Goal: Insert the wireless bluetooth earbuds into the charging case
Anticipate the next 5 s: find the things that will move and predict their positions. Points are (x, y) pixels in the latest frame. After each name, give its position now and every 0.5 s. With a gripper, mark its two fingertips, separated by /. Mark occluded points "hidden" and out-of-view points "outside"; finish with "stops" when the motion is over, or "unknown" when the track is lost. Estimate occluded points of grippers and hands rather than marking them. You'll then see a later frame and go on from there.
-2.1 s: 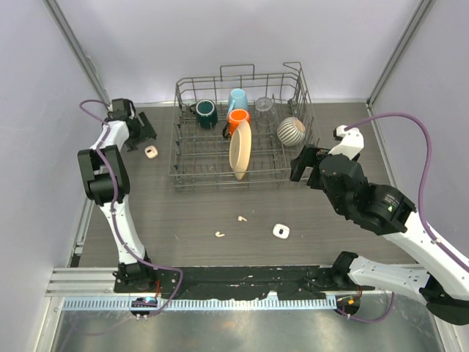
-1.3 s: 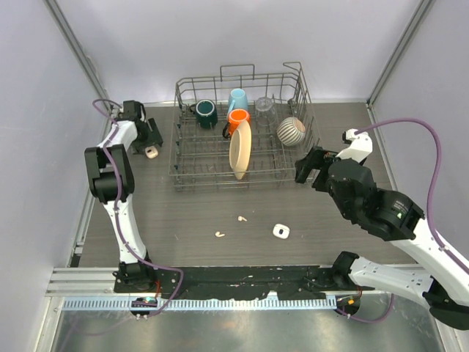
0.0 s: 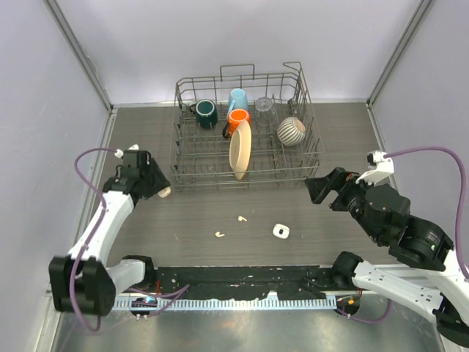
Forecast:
beige charging case: (163, 191) (180, 186) (198, 177) (216, 169) (220, 166) (223, 165) (226, 162) (228, 162) (232, 161) (250, 158) (249, 172)
robot's left gripper: (157, 190)/(168, 183) (160, 189)/(168, 181) (187, 172)/(194, 163) (209, 167)/(216, 158) (213, 164)/(219, 154) (217, 164)/(223, 154) (220, 163)/(225, 153) (222, 163)/(227, 154) (215, 166)/(229, 152) (200, 145)/(224, 157) (228, 154)/(243, 175)
robot's right gripper: (306, 180)/(331, 182) (279, 192)/(296, 192) (256, 187)/(273, 185) (235, 182)/(252, 177) (221, 178)/(236, 172) (218, 170)/(231, 166) (221, 165)/(230, 162) (221, 165)/(227, 163) (223, 165)/(229, 162) (248, 163)/(252, 161) (247, 180)/(249, 177)

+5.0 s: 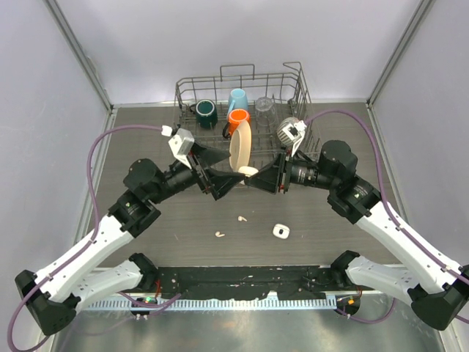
beige charging case: (248, 173) (251, 177) (250, 178) (250, 178) (250, 178) (246, 176) (233, 166) (236, 164) stops
robot's left gripper: (230, 154)/(244, 174) (245, 165)/(248, 173) (247, 173)/(248, 178) (248, 174)/(248, 179) (248, 175)/(248, 178) (241, 172)/(242, 175) (228, 161)/(231, 165) (231, 160)/(234, 164) (233, 159)/(236, 164) stops
robot's right gripper: (247, 180)/(249, 177) (249, 184)/(251, 180) (249, 184)/(251, 180) (249, 184)/(251, 180) (249, 184)/(251, 180) (256, 173)/(265, 166) (265, 157)/(268, 171) (255, 151)/(256, 169) (241, 151)/(243, 168) (237, 150)/(237, 166) (237, 153)/(237, 165)

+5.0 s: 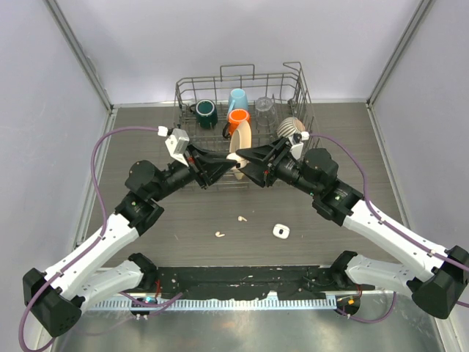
beige charging case: (237, 161) (235, 161) (235, 161) (231, 168) (225, 181) (219, 193) (218, 198) (220, 198) stops
robot's left gripper: (232, 156)/(235, 161) (230, 161)/(239, 175) (234, 158)/(240, 171) (239, 159)/(241, 165) (243, 170)/(244, 176) (224, 193)/(226, 200) (222, 196)/(223, 203) (224, 197)/(226, 204) (225, 197)/(226, 204) (226, 201)/(227, 209) (225, 202)/(226, 210)
robot's right gripper: (237, 153)/(237, 165) (236, 153)/(235, 164) (236, 153)/(235, 164) (236, 153)/(235, 165) (248, 155)/(252, 168) (263, 169)/(274, 169) (236, 195)/(250, 188) (226, 199)/(242, 190) (227, 198)/(244, 189) (231, 190)/(249, 183) (243, 180)/(261, 175)

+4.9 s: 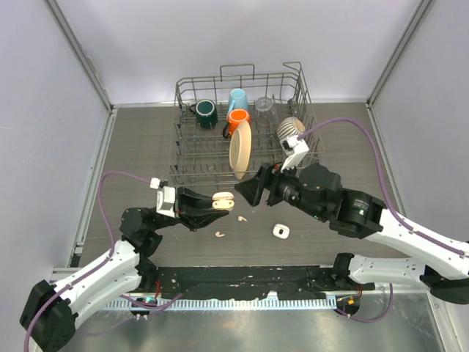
beige charging case: (224, 201) (219, 199) (215, 196) (214, 195) (213, 195) (213, 193) (213, 191) (207, 191) (199, 194) stops
robot's left gripper: (226, 202)/(227, 210) (222, 199)/(223, 207) (218, 197)/(220, 204) (218, 197)/(221, 204) (219, 196)/(221, 203) (218, 193)/(220, 201) (216, 190)/(219, 199) (215, 191)/(217, 197) (199, 195)/(203, 200) (205, 195)/(208, 201) (206, 195)/(209, 201)
robot's right gripper: (237, 185)/(255, 179) (242, 187)/(259, 182) (217, 204)/(230, 203) (218, 194)/(226, 198) (214, 196)/(218, 200) (215, 195)/(217, 198) (215, 194)/(217, 197) (222, 194)/(227, 198) (244, 209)/(259, 203) (245, 221)/(257, 211) (238, 220)/(249, 210)

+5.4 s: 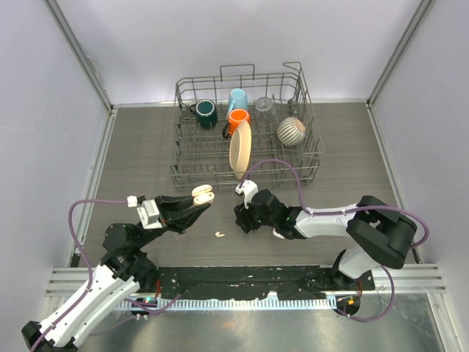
robot's right gripper: (237, 222)/(247, 213) (237, 220)/(244, 214) (243, 219)/(246, 217) (248, 226)/(253, 225) (246, 227)/(256, 225) (245, 230)/(254, 226) (246, 233)/(255, 229) (248, 232)/(254, 229) (249, 232)/(253, 230) (247, 216)/(251, 214) (230, 195)/(235, 191)

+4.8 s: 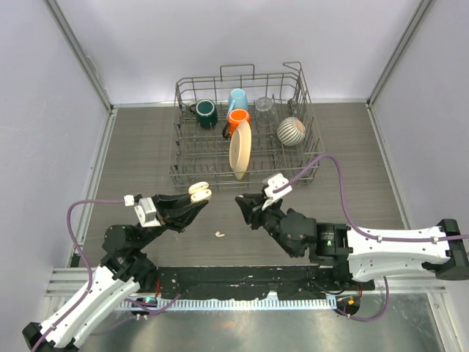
beige earbud: (240, 197) (224, 195) (222, 180) (216, 184) (213, 186) (213, 187) (213, 188) (213, 188) (214, 189) (213, 191) (210, 191)
robot's left gripper: (203, 193)/(206, 198) (207, 193)/(209, 199) (212, 197)/(214, 203) (211, 195)/(213, 201) (211, 194)/(214, 200) (212, 194)/(214, 200) (211, 193)/(214, 199) (211, 193)/(213, 199) (211, 193)/(213, 199) (210, 192)/(212, 198) (207, 190)/(210, 196)
robot's right gripper: (238, 197)/(243, 194) (219, 196)/(224, 192) (217, 181)/(223, 178) (213, 184)/(219, 181) (210, 187)/(216, 183) (211, 186)/(216, 183) (211, 189)/(215, 185) (210, 189)/(215, 185) (211, 190)/(216, 185) (211, 192)/(216, 188) (201, 198)/(220, 180)

